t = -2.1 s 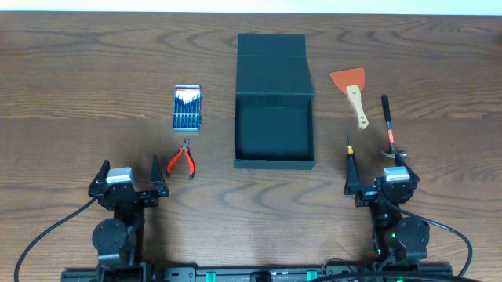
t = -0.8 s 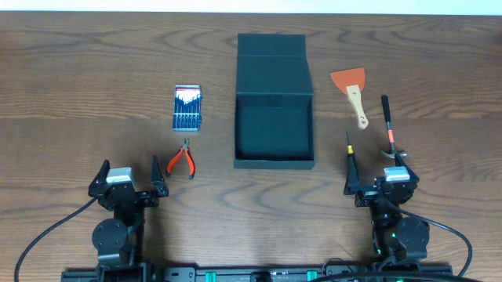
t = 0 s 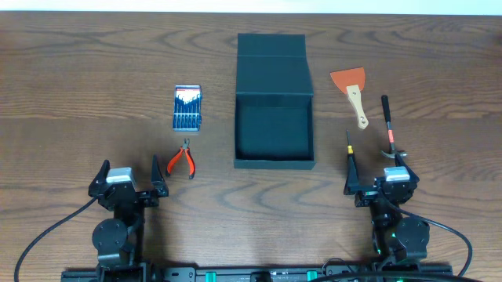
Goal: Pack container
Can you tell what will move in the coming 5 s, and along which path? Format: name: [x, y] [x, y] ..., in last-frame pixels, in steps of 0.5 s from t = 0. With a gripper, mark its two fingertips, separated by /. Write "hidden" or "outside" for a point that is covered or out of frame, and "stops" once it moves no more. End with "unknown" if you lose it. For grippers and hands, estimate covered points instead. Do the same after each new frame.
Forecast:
right gripper: [351, 157]/[397, 154] [349, 156]/[394, 154] [367, 127]/[411, 129] [377, 105]/[418, 107] [381, 98]/[419, 96] [379, 121]/[417, 121] [380, 138]/[416, 140] [381, 136]/[415, 138] [376, 138]/[411, 141] stops

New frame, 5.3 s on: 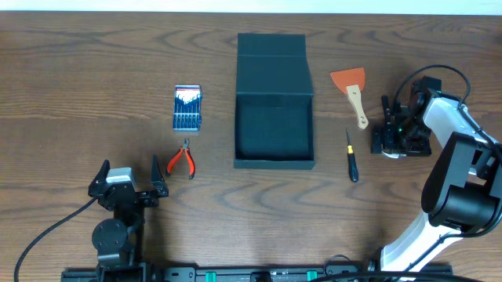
small hammer with black handle: [390, 128] [390, 128] [390, 128] [391, 129] [392, 128] [393, 127] [394, 113] [378, 80] [322, 55] [266, 75] [265, 88]
right gripper: [373, 140]/[409, 143] [376, 142]/[406, 144] [377, 142]/[405, 144] [387, 142]/[395, 143] [388, 140]/[396, 141] [389, 139]/[397, 140] [391, 126]/[399, 127] [377, 95]/[384, 95] [324, 80]/[332, 78] [276, 101]/[282, 96] [275, 112]/[282, 107]

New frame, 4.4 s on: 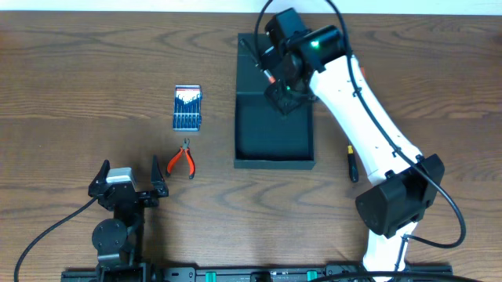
small hammer with black handle: [267, 74] [264, 82] [271, 112] [274, 129] [273, 132] [273, 134] stops
right gripper: [276, 99]/[282, 95] [275, 107]/[281, 103] [279, 130]/[285, 126] [281, 144]/[288, 139] [280, 146]/[288, 141] [277, 148]/[292, 138] [272, 145]/[295, 130] [270, 115]/[297, 98] [338, 78]/[372, 71] [358, 79]/[390, 75] [350, 94]/[379, 89]

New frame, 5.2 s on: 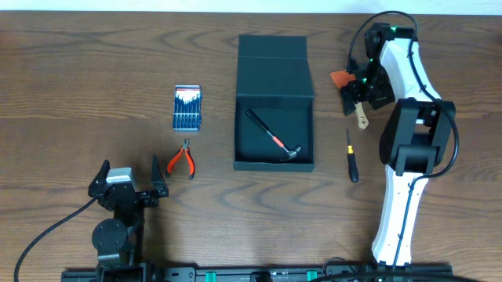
orange scraper with wooden handle: [351, 93] [351, 93] [351, 93] [351, 93] [350, 94] [351, 89] [355, 63] [339, 40] [290, 67] [271, 101] [271, 123]
right gripper: [344, 103]/[372, 96] [343, 100]/[371, 93] [344, 103]/[371, 96] [352, 104]/[364, 100] [353, 103]/[363, 100] [355, 99]/[364, 96] [358, 79]/[368, 76] [346, 70]/[357, 65] [301, 96]/[311, 89] [283, 124]/[292, 117] [282, 142]/[290, 135]

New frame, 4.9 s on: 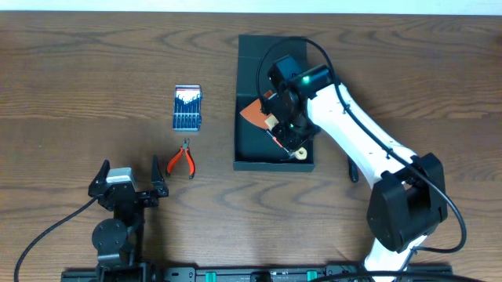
orange scraper with wooden handle: [271, 122] [271, 126] [271, 126] [271, 130] [267, 141] stops
right gripper: [282, 141]/[290, 134] [282, 145]/[289, 138] [282, 145]/[289, 138] [282, 148]/[290, 141] [279, 153]/[298, 138] [275, 130]/[301, 113] [331, 94]/[367, 88] [359, 95]/[395, 93] [353, 117]/[388, 114] [349, 140]/[383, 139] [345, 158]/[379, 160]

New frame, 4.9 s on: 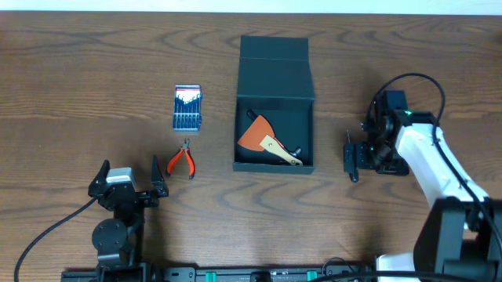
right gripper: [346, 158]/[380, 160] [343, 159]/[377, 160] [341, 160]/[374, 160] [341, 161]/[374, 161] [342, 163]/[373, 162] [343, 165]/[372, 164] [346, 166]/[368, 164] [350, 165]/[362, 163] [348, 164]/[366, 161] [343, 161]/[374, 156] [341, 149]/[373, 144]

